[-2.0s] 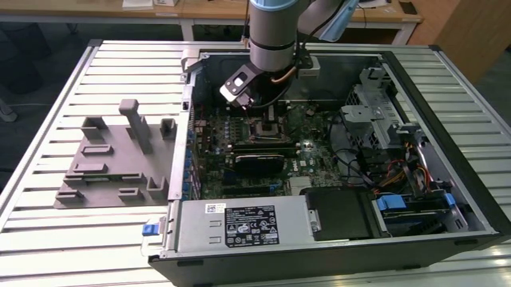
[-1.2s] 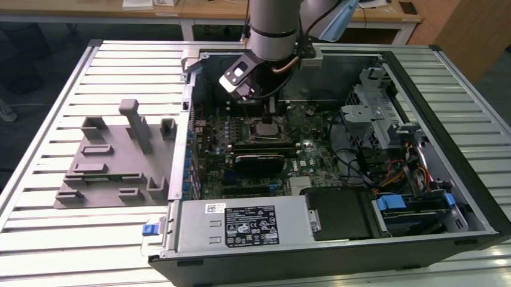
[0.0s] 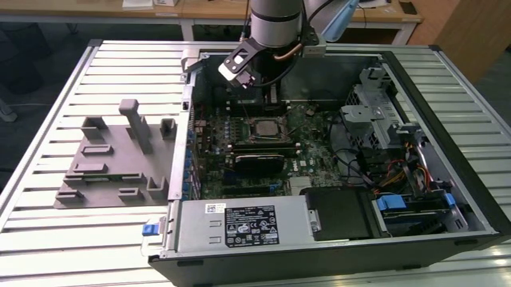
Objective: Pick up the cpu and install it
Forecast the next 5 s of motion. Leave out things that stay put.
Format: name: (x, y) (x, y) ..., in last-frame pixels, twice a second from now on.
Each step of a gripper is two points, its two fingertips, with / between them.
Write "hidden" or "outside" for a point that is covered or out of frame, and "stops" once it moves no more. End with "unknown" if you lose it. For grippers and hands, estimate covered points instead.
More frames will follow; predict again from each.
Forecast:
gripper: (267, 118)/(267, 118) (267, 118)/(267, 118) (267, 118)/(267, 118) (267, 116)/(267, 116) (268, 113)/(268, 113) (268, 113)/(268, 113) (270, 113)/(270, 112) (276, 113)/(276, 112) (284, 113)/(284, 112) (291, 112)/(291, 112) (296, 112)/(296, 112)

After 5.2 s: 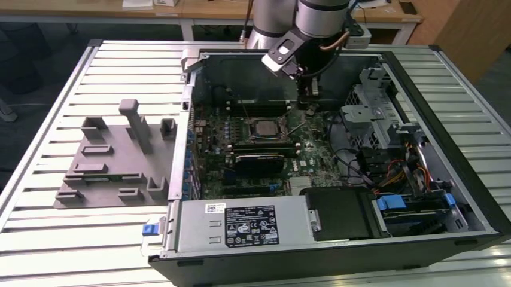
metal CPU socket lever: (295, 129) (295, 129) (295, 129) (295, 129) (295, 129) (295, 129) (295, 128) (294, 127) (290, 125) (286, 123) (285, 122)
gripper: (299, 112)/(299, 112) (305, 112)/(305, 112) (309, 113)/(309, 113) (309, 115)/(309, 115) (308, 118)/(308, 118) (308, 118)/(308, 118) (307, 119)/(307, 118) (302, 119)/(302, 118) (295, 119)/(295, 118) (287, 119)/(287, 119) (287, 119)/(287, 119)

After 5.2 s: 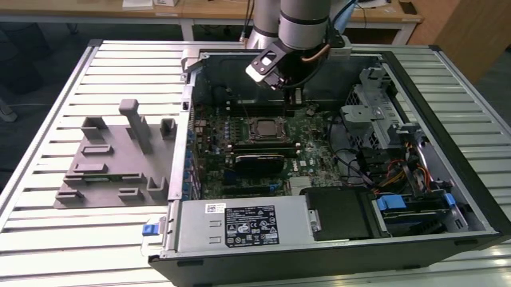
gripper: (286, 119)/(286, 119) (286, 120)/(286, 120) (280, 121)/(280, 121) (276, 124)/(276, 123) (273, 126)/(273, 126) (268, 127)/(268, 127) stops

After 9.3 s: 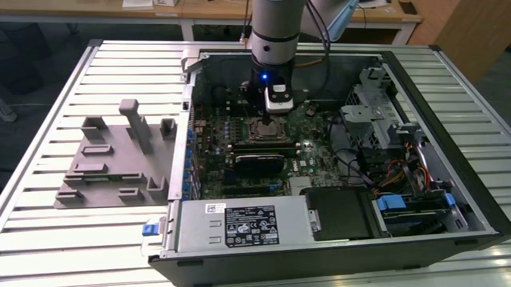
gripper: (266, 125)/(266, 125) (266, 125)/(265, 125) (265, 125)/(265, 125) (265, 126)/(265, 126) (265, 127)/(265, 127) (265, 128)/(264, 128) (261, 128)/(260, 128) (258, 129)/(257, 129) stops

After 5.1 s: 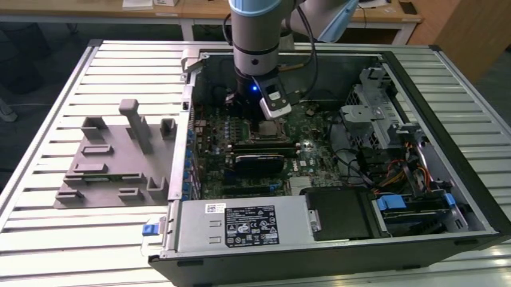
gripper: (255, 131)/(254, 131) (255, 131)/(254, 131) (254, 132)/(254, 132) (254, 132)/(254, 132) (253, 132)/(252, 132) (253, 131)/(252, 131) (253, 128)/(253, 128) (253, 126)/(253, 126) (256, 125)/(256, 125) (265, 125)/(265, 125) (268, 124)/(268, 124)

